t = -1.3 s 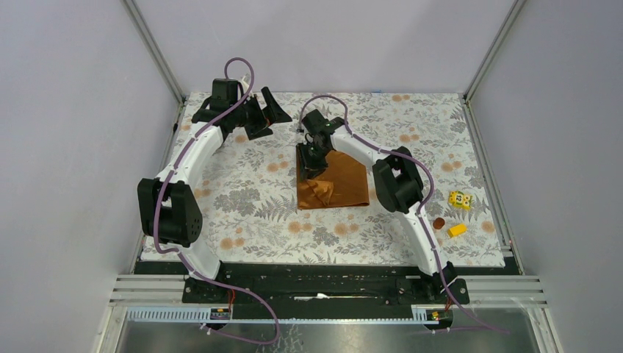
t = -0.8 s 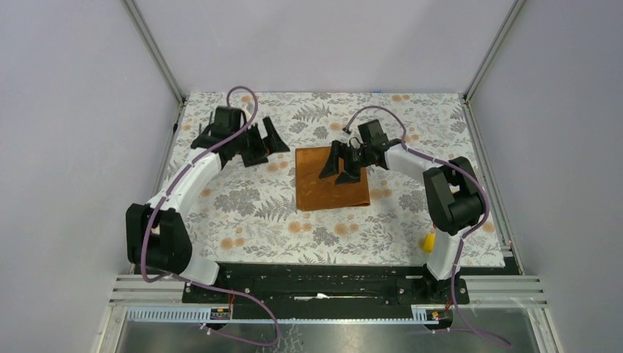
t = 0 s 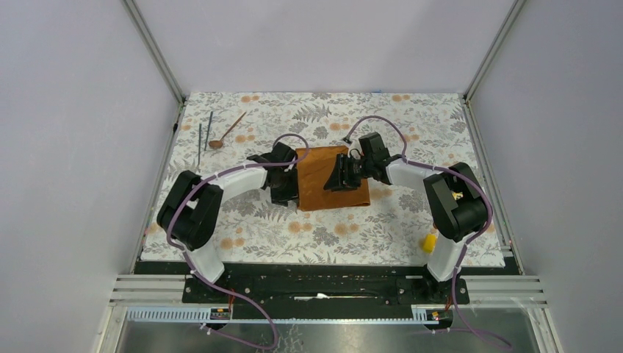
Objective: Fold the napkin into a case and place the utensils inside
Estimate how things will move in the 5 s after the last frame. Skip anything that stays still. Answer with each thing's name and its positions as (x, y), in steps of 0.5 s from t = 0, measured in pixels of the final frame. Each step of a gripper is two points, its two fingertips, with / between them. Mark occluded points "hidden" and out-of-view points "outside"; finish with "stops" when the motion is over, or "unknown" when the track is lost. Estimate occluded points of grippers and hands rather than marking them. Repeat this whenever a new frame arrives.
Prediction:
robot's left gripper: (288, 204)/(298, 202) (296, 200)/(303, 199) (299, 203)/(304, 202) (301, 203)/(302, 203) (300, 200)/(300, 200) (297, 199)/(297, 199) (296, 201)/(296, 201) (294, 200)/(297, 200) (306, 195)/(308, 194) (298, 201)/(302, 200) (300, 154)/(313, 144)
robot's right gripper: (324, 188)/(331, 189) (326, 189)/(331, 190) (327, 192)/(332, 193) (327, 193)/(333, 194) (328, 194)/(333, 194) (326, 194)/(336, 196) (341, 191)/(354, 197) (344, 195)/(355, 202) (343, 188)/(355, 196) (349, 192)/(363, 200) (338, 140)/(349, 150)

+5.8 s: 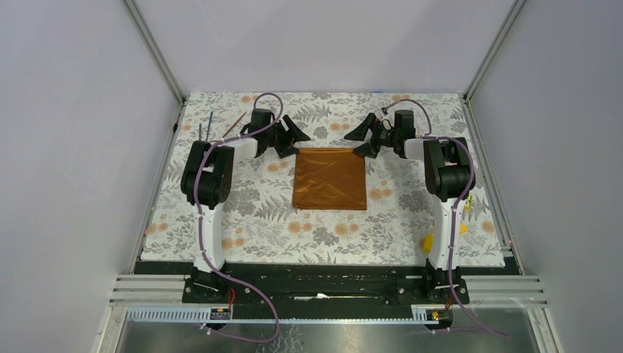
orange-brown cloth napkin: (330, 178) (330, 178) (327, 176) (327, 176) (327, 176) (328, 176) (336, 180) (343, 185) (337, 182) (327, 170) (327, 171)
robot's left gripper: (297, 150)/(308, 138) (302, 145)/(314, 132) (299, 147)/(312, 135) (282, 146)/(300, 134) (281, 194)/(296, 187) (289, 200)/(296, 197) (323, 223)/(330, 221) (326, 198)/(349, 197) (293, 165)/(315, 158) (280, 182)/(295, 176) (289, 191)/(295, 189)
robot's right gripper: (345, 138)/(354, 150) (346, 130)/(354, 141) (349, 137)/(358, 149) (360, 148)/(378, 157) (356, 182)/(375, 189) (356, 177)/(374, 183) (371, 177)/(393, 185) (377, 189)/(396, 201) (361, 165)/(373, 177) (354, 149)/(371, 157) (358, 190)/(369, 196)

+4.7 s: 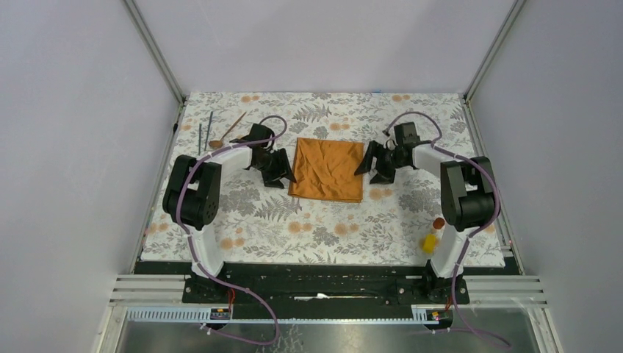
robot's left gripper: (284, 187)/(296, 182) (292, 199)/(296, 197) (289, 205)/(298, 200) (291, 206)/(296, 203) (292, 206)/(295, 204) (292, 206)/(295, 204) (291, 206)/(297, 202) (288, 207)/(300, 200) (292, 204)/(296, 201) stops
robot's right gripper: (355, 174)/(369, 181) (361, 193)/(369, 198) (365, 190)/(370, 194) (363, 192)/(367, 195) (364, 193)/(365, 194) (364, 192)/(364, 192) (353, 186)/(353, 186) (334, 176)/(334, 176) (310, 159)/(310, 159) (302, 151)/(302, 151) (298, 146)/(298, 146)

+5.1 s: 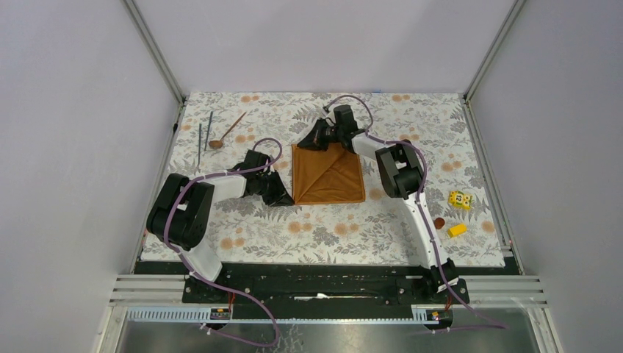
robot's left gripper: (292, 204)/(293, 203) (292, 204)/(294, 202) (277, 201)/(287, 195) (289, 171)/(299, 166) (291, 190)/(294, 189) (297, 209)/(300, 207) (295, 150)/(304, 146) (294, 159)/(298, 158) (297, 156)/(299, 156) stops
robot's right gripper: (298, 146)/(298, 146) (293, 138)/(297, 142) (309, 136)/(317, 142) (343, 172)/(350, 177) (347, 183)/(354, 187) (346, 182)/(353, 185) (341, 183)/(351, 189) stops

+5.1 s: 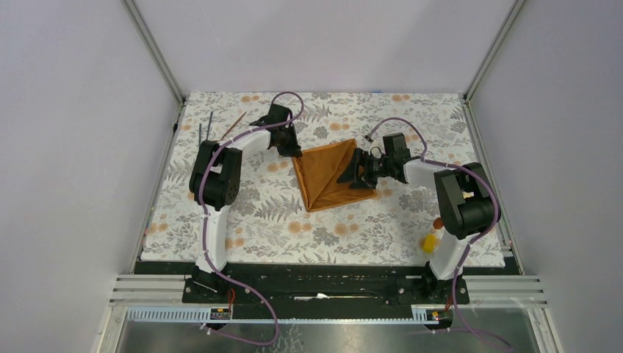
robot's right gripper: (337, 181)/(349, 186) (332, 169)/(343, 177) (324, 143)/(334, 152) (325, 136)/(334, 146) (325, 137)/(333, 147) (325, 137)/(333, 147) (301, 155)/(312, 163) (298, 195)/(307, 203) (296, 185)/(305, 191) (294, 202)/(303, 208) (294, 197)/(309, 195)

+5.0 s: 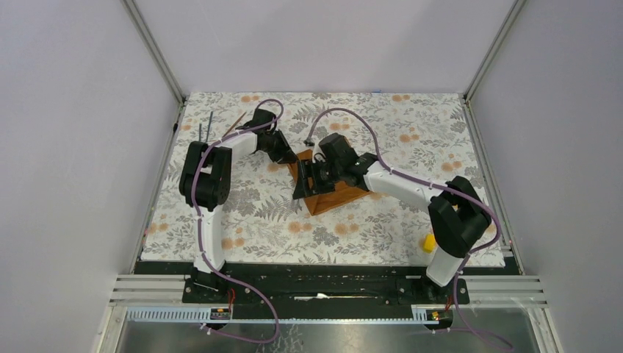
orange-brown cloth napkin: (332, 176) (331, 176) (330, 175) (330, 175) (330, 174) (330, 173) (330, 172) (330, 171) (329, 171) (320, 175) (283, 186)
robot's left gripper: (295, 161)/(297, 159) (266, 143)/(275, 134) (260, 152)/(270, 144) (257, 153)/(267, 144) (257, 153)/(267, 144) (268, 180)/(276, 166) (285, 177)/(292, 162) (291, 173)/(296, 161) (292, 167)/(293, 164) (289, 165)/(289, 165) (247, 144)/(247, 144)
robot's right gripper: (294, 197)/(309, 194) (302, 206)/(308, 202) (305, 208)/(312, 203) (307, 211)/(314, 207) (311, 209)/(313, 207) (313, 203)/(313, 203) (312, 198)/(312, 198) (313, 196)/(313, 196) (313, 194)/(313, 194) (308, 200)/(308, 200) (257, 199)/(257, 199)

